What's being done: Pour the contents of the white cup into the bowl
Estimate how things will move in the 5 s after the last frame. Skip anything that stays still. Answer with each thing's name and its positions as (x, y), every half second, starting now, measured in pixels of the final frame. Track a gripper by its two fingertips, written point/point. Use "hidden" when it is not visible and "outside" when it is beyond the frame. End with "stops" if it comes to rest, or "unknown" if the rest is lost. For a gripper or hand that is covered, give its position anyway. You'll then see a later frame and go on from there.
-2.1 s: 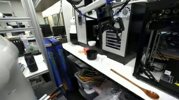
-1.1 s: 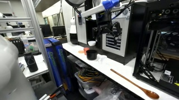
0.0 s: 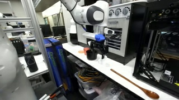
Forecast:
white cup with handle: (103, 60) (103, 60) (103, 60) (103, 60) (103, 60) (103, 60) (103, 60) (104, 60) (105, 59) (104, 55) (102, 51)
gripper: (103, 58)/(94, 55) (102, 61)/(94, 57) (103, 62)/(95, 59) (104, 62)/(96, 59) (104, 63)/(97, 60) (104, 62)/(97, 60) (102, 63)/(98, 61) (101, 62)/(100, 62) (103, 62)/(102, 61) (102, 56)/(101, 56) (100, 51)/(99, 51)

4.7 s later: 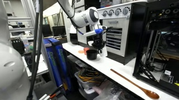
white cup with handle: (103, 52) (101, 49) (101, 49) (100, 48) (100, 48) (101, 48) (101, 48) (101, 48) (100, 48) (100, 46) (98, 47)
gripper: (101, 53)/(100, 53) (99, 50)/(98, 50) (99, 49)/(98, 49) (98, 49)/(97, 49) (98, 48)/(97, 49) (99, 48)/(98, 49) (99, 48)/(98, 49) (99, 48)/(98, 49) (99, 48)/(98, 49) (97, 46)/(97, 47) (95, 46)/(94, 46)

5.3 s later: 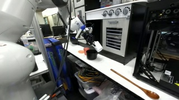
white cup with handle: (98, 47) (97, 45) (95, 44) stops
gripper: (95, 46)/(94, 47) (95, 45)/(95, 46) (93, 42)/(92, 43) (92, 41)/(91, 42) (92, 41)/(91, 42) (91, 40)/(91, 41) (92, 40)/(92, 41) (93, 39)/(93, 40) stops

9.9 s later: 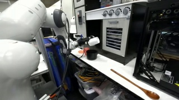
white cup with handle: (93, 41) (94, 41) (94, 41) (94, 39) (93, 37) (93, 35) (92, 33) (90, 32) (89, 34) (90, 37) (93, 41)
gripper: (93, 37)/(92, 37) (93, 36)/(93, 36) (93, 36)/(93, 36) (93, 35)/(92, 35) (92, 33)/(91, 34) (91, 32)/(91, 32) (90, 30)/(90, 31) (87, 30)/(87, 31) (85, 33)/(85, 34) (87, 37)/(86, 38) (90, 43)/(89, 43)

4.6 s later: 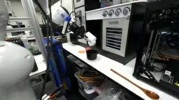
white cup with handle: (91, 37) (94, 42) (98, 46) (98, 46) (97, 47) (96, 47) (96, 49) (97, 52) (100, 53) (101, 56) (102, 58)
gripper: (87, 38)/(87, 39) (91, 44)/(90, 44) (95, 48)/(94, 49) (95, 48)/(95, 49) (92, 49)/(92, 50) (91, 50)/(91, 50) (93, 50)/(92, 50) (92, 54)/(92, 53) (95, 55)/(94, 55) (97, 58)/(96, 57) (98, 61)/(97, 60)

